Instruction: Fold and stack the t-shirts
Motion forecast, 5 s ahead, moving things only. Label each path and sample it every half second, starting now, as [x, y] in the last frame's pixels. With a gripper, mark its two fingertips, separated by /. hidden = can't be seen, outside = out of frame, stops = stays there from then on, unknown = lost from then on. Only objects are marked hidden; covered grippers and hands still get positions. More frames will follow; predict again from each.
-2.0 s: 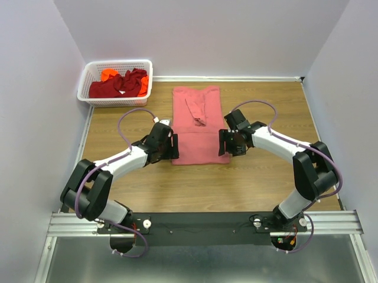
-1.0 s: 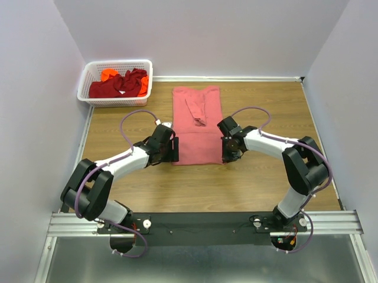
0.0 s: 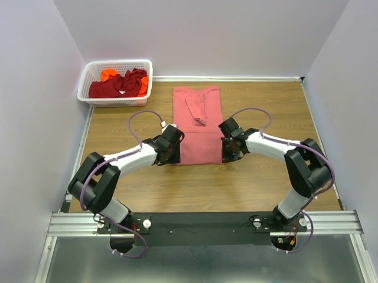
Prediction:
pink t-shirt: [198, 126] [200, 131] [201, 136] [202, 139] [203, 139] [201, 132] [199, 126] [199, 129] [199, 151] [199, 153] [198, 148]
robot's left gripper: [170, 161]/[178, 160] [170, 162]/[179, 162] [177, 162]/[177, 162] [180, 190]/[180, 190] [178, 149]/[178, 149] [175, 130]/[175, 130] [173, 123]/[173, 123] [175, 126]/[175, 126] [173, 153]/[173, 153] [176, 142]/[176, 142] [174, 134]/[174, 134]
robot's right gripper: [224, 162]/[224, 162] [224, 162]/[224, 162] [224, 162]/[224, 162] [237, 188]/[237, 188] [235, 151]/[235, 151] [228, 122]/[228, 122] [220, 116]/[220, 116] [219, 126]/[219, 126] [223, 155]/[223, 155] [222, 157]/[222, 157] [225, 146]/[225, 146]

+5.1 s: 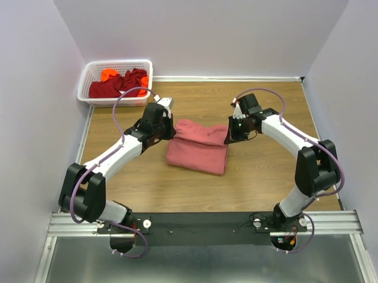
pink t-shirt: [198, 147] [199, 140] [200, 137] [200, 137] [200, 136] [200, 136] [200, 136] [200, 137] [197, 133] stops
robot's left gripper: [175, 132]/[175, 132] [176, 129]/[176, 129] [175, 134]/[175, 134] [174, 134]/[176, 133] [163, 120]/[177, 115] [180, 142]/[186, 141] [180, 153]/[186, 152] [180, 121]/[186, 120] [178, 123]/[181, 122] [174, 120]/[180, 117] [171, 136]/[177, 134]
robot's right gripper: [225, 143]/[225, 143] [225, 139]/[225, 139] [223, 129]/[223, 129] [222, 129]/[223, 129] [215, 121]/[226, 120] [211, 133]/[214, 132] [207, 111]/[211, 110] [209, 111]/[212, 111] [213, 121]/[214, 121] [217, 119]/[217, 120] [203, 137]/[204, 137]

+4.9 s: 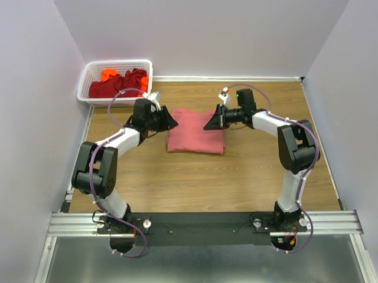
pink t-shirt: [197, 131] [197, 133] [198, 133] [198, 133] [198, 133] [198, 133] [197, 131] [197, 131] [197, 130] [176, 133] [147, 135]
robot's left gripper: [172, 125]/[179, 123] [171, 147]/[173, 146] [162, 146]/[172, 143] [149, 138]/[162, 135] [155, 128]/[167, 125] [177, 117]/[180, 117] [167, 121]/[180, 118] [162, 137]/[178, 134] [168, 137]/[179, 135] [165, 138]/[165, 138] [121, 147]/[121, 147]
robot's right gripper: [205, 128]/[205, 128] [211, 151]/[211, 151] [203, 142]/[203, 142] [180, 153]/[180, 153] [186, 138]/[186, 138] [211, 137]/[211, 138] [220, 137]/[221, 138] [243, 131]/[263, 134] [256, 133]/[279, 136] [260, 133]/[283, 135] [259, 131]/[283, 132]

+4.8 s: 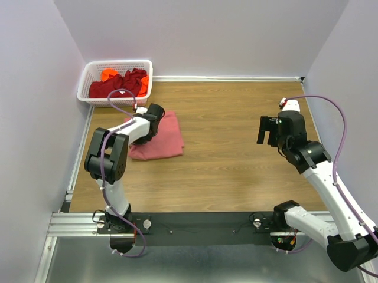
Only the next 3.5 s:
pink t-shirt: [155, 136] [136, 134] [117, 132] [106, 131] stops
robot's left gripper: [133, 143]/[133, 143] [111, 146]/[111, 146] [94, 137]/[94, 137] [85, 128]/[85, 128] [80, 127]/[90, 126] [73, 99]/[88, 91] [50, 134]/[74, 120] [26, 179]/[51, 159]
robot's right gripper: [260, 133]/[283, 134] [259, 131]/[282, 132] [259, 128]/[283, 128] [258, 124]/[281, 125] [258, 122]/[281, 122] [268, 116]/[293, 119] [293, 118]/[319, 126] [299, 121]/[326, 128]

